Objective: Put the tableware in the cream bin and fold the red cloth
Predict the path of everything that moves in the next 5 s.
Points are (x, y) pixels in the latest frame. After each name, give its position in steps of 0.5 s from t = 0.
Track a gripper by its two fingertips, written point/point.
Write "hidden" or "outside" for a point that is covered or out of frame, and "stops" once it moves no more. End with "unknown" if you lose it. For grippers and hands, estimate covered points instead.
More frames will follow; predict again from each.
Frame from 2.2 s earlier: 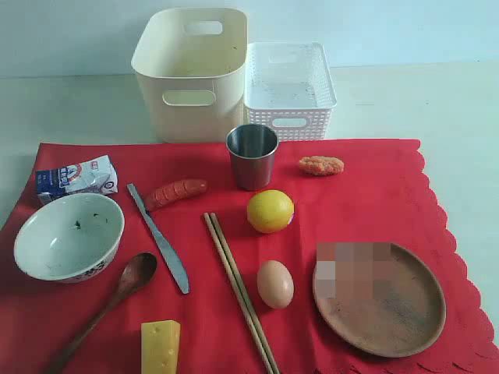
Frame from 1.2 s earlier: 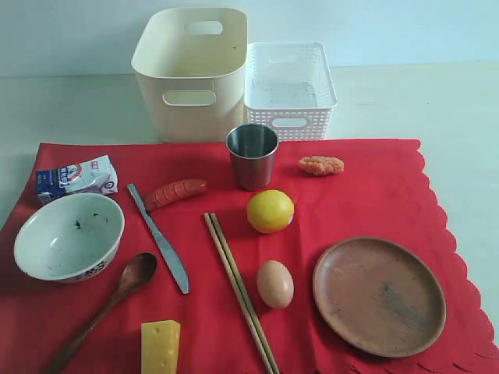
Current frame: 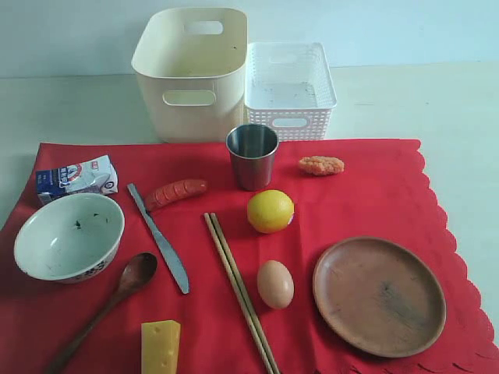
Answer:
orange fried chicken piece: (321, 165) (321, 165) (321, 165) (321, 165) (321, 165) (321, 165) (321, 165) (322, 165) (324, 164) (328, 145) (321, 86)
robot's right gripper: outside outside outside outside (419, 201)/(419, 201) (368, 155)/(369, 155) (331, 145)/(351, 132) (311, 171)/(333, 154) (313, 167)/(329, 155) (318, 134)/(332, 127) (310, 72)/(327, 69)

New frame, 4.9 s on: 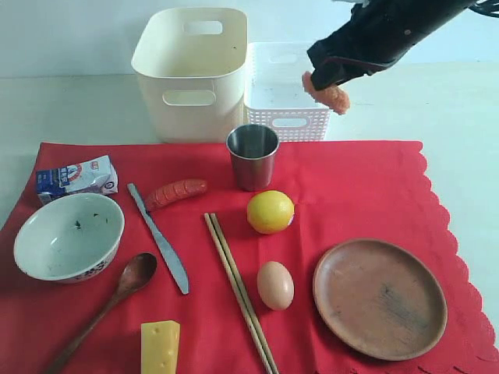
orange fried chicken piece: (326, 93) (301, 61) (289, 79) (288, 108) (281, 115) stops
robot's right gripper: (315, 83)/(331, 79) (292, 51)/(309, 50) (281, 70)/(296, 69) (281, 100)/(295, 99) (270, 79)/(298, 76) (266, 62)/(296, 69) (265, 60)/(294, 68) (265, 51)/(295, 61) (250, 25)/(282, 34) outside/(241, 3) outside

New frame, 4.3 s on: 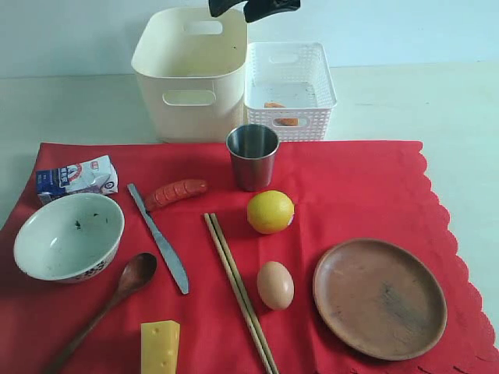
yellow lemon: (270, 211) (270, 211) (270, 211) (270, 211) (270, 211) (270, 211) (270, 211) (274, 198) (284, 126) (301, 42) (295, 83)
robot's right gripper: (212, 9)/(247, 15) outside outside (256, 25)/(296, 25) (270, 141)/(301, 130) (264, 200)/(303, 179) (245, 223)/(294, 202) (251, 230)/(294, 214) (250, 111)/(300, 97) (275, 50)/(320, 47) (275, 89)/(312, 86)

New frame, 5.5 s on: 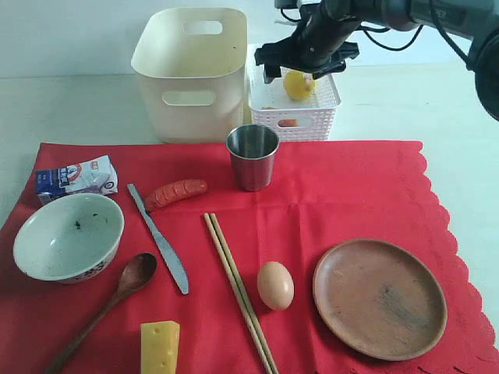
yellow lemon: (299, 84) (299, 92) (297, 99) (298, 97) (299, 96) hidden hidden hidden hidden hidden hidden
brown egg: (275, 284) (275, 284) (275, 284) (275, 284) (275, 284) (275, 284) (275, 284) (275, 284) (275, 284) (275, 284) (280, 274)
robot's right gripper: (268, 79)/(313, 75) (275, 31)/(326, 31) (290, 9)/(335, 12) outside (262, 32)/(313, 22) (288, 129)/(336, 115) (252, 198)/(298, 190) (240, 269)/(285, 245) (245, 287)/(289, 264) (257, 302)/(296, 279) (262, 291)/(296, 271)

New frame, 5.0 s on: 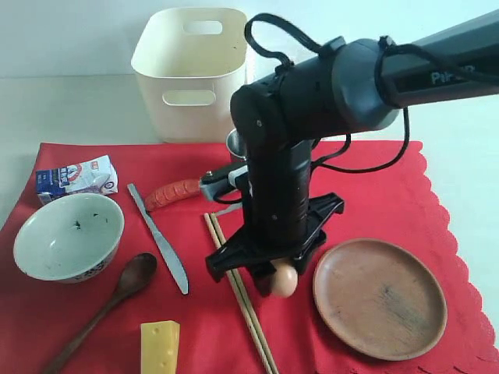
brown egg: (280, 274) (260, 170) (274, 36) (294, 68) (299, 101) (298, 114) (298, 122) stops
robot's right gripper: (262, 291)/(296, 271) (239, 188)/(275, 167) (251, 41)/(289, 35) (281, 78)/(312, 74) (284, 100)/(313, 97) (279, 80)/(321, 77) (284, 54)/(330, 53) (244, 26)/(296, 26) outside outside (95, 111)/(173, 80)

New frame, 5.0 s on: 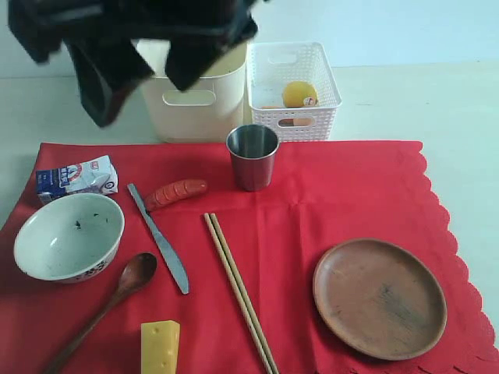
yellow cheese wedge: (160, 349) (160, 349) (160, 349) (160, 349) (159, 349) (157, 350) (161, 345) (163, 309) (181, 212) (239, 112) (284, 67)
robot's right gripper: (95, 111)/(173, 80) (138, 269)/(205, 235) (102, 297)/(172, 261) (115, 326)/(185, 297) (122, 361)/(194, 331) (106, 361)/(178, 339) (146, 351)/(187, 335) (140, 315)/(177, 298) (130, 217)/(170, 198) (234, 91)/(269, 76) (303, 19)/(335, 13)

